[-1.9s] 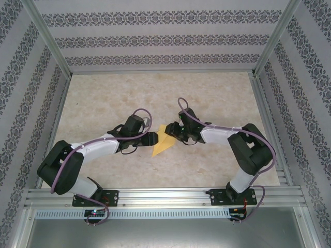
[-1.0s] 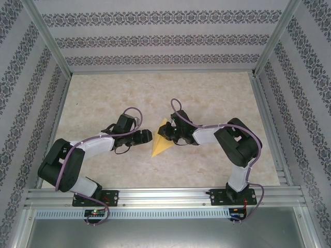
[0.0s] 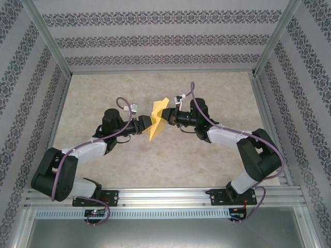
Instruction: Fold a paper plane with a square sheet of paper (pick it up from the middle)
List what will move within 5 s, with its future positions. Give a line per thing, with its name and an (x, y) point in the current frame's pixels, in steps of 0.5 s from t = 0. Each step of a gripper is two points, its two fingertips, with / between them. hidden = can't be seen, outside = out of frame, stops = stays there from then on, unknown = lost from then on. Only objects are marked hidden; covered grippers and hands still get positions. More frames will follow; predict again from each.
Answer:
yellow folded paper: (159, 118) (158, 117) (157, 117) hidden (149, 132) (149, 132) (149, 132) (151, 133) (162, 135) stops
robot's left gripper: (152, 125)/(155, 121) (154, 122)/(154, 121) (151, 119)/(151, 119) (145, 125)/(145, 125) (149, 128)/(160, 131) (122, 124)/(139, 121) (108, 125)/(124, 119) (109, 125)/(125, 118) (115, 126)/(131, 119) (123, 127)/(136, 121) (133, 134)/(144, 126)
robot's right gripper: (157, 115)/(157, 115) (157, 115)/(158, 116) (174, 114)/(186, 120) (193, 121)/(209, 128) (202, 127)/(217, 136) (157, 130)/(165, 132) (138, 141)/(143, 141) (145, 143)/(150, 143) (165, 141)/(171, 140) (163, 138)/(169, 139) (166, 139)/(171, 141)

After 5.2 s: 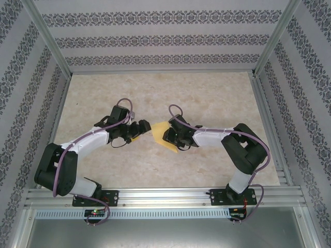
robot's left gripper: (139, 137)/(150, 130) (149, 144)/(158, 138) (153, 143)/(160, 138) (154, 142)/(163, 137) (157, 140)/(164, 136) (160, 138)/(161, 137) (161, 138)/(161, 137) (162, 136)/(162, 136) (162, 136)/(162, 136) (160, 136)/(162, 135) (145, 124)/(153, 118)
robot's right gripper: (165, 138)/(170, 141) (167, 138)/(171, 141) (168, 138)/(171, 140) (168, 138)/(171, 140) (168, 138)/(171, 140) (169, 139)/(173, 141) (170, 137)/(180, 136) (165, 148)/(173, 141) (167, 144)/(171, 140) (167, 141)/(168, 140) (167, 141)/(168, 141)

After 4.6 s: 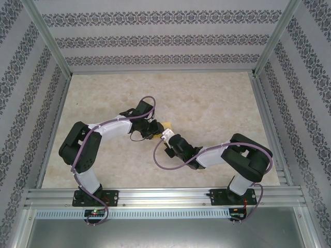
robot's left gripper: (159, 135)/(163, 133) (145, 126)/(153, 120) (150, 134)/(155, 130) (157, 133)/(161, 130) (158, 134)/(162, 131) (160, 135)/(163, 134) (166, 134)/(167, 133) (167, 134)/(168, 133) stops
robot's right gripper: (167, 141)/(167, 141) (166, 141)/(167, 140) (167, 139)/(167, 139) (168, 139)/(168, 139) (168, 141)/(168, 141) (169, 139)/(169, 140) (171, 139)/(171, 139) (173, 139)/(173, 139) (172, 139)/(172, 139) (171, 138)/(172, 140) (174, 139)/(178, 142)

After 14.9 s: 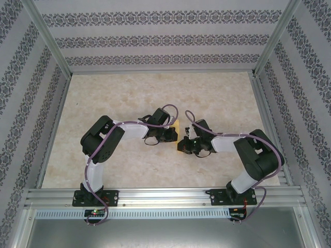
yellow folded paper: (175, 132) (175, 132) (175, 132) (177, 137) stops
robot's left gripper: (175, 140)/(176, 140) (176, 140)/(176, 140) (176, 139)/(177, 139) (173, 128)/(174, 128) (172, 133)/(174, 133) (172, 134)/(173, 134) (172, 134)/(173, 134) (172, 133)/(174, 133) (174, 135)/(176, 135) (175, 140)/(176, 140) (174, 136)/(175, 136)
robot's right gripper: (176, 150)/(177, 150) (177, 147)/(178, 147) (177, 148)/(177, 148) (180, 155)/(180, 155) (180, 157)/(181, 157) (180, 157)/(181, 157) (179, 141)/(181, 141) (178, 146)/(179, 146) stops

